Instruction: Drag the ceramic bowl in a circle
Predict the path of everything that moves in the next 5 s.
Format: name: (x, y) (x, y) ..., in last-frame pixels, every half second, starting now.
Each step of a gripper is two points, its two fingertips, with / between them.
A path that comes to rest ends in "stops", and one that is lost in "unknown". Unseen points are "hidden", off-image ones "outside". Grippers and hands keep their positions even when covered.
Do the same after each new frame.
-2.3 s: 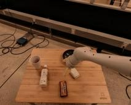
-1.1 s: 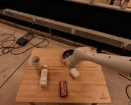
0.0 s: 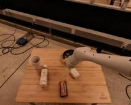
black ceramic bowl: (71, 58) (71, 58) (71, 58) (71, 58) (71, 57) (72, 56) (75, 56) (79, 58) (78, 60) (70, 61) (67, 57)
robot's right gripper: (63, 76)/(63, 63) (68, 73)/(67, 60) (73, 69)/(71, 57) (75, 67)/(72, 56) (76, 66)/(73, 58) (75, 63)/(74, 61) (77, 63)/(77, 62) (81, 65)/(81, 65) (79, 69)/(79, 68) (71, 69)/(71, 68) (69, 64)/(69, 64)

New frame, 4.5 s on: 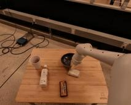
black ceramic bowl: (70, 61) (67, 57) (73, 54) (77, 57) (82, 60) (74, 60) (67, 59) (71, 56) (78, 56) (81, 59) (75, 61)
robot's right gripper: (71, 69)/(71, 68) (69, 64)/(69, 64) (75, 62)/(75, 61) (82, 65)/(82, 64) (82, 69)/(81, 68) (75, 70)/(75, 69) (69, 66)/(69, 66) (73, 62)/(72, 62) (80, 64)/(80, 63) (82, 67)/(82, 67) (76, 70)/(76, 69)

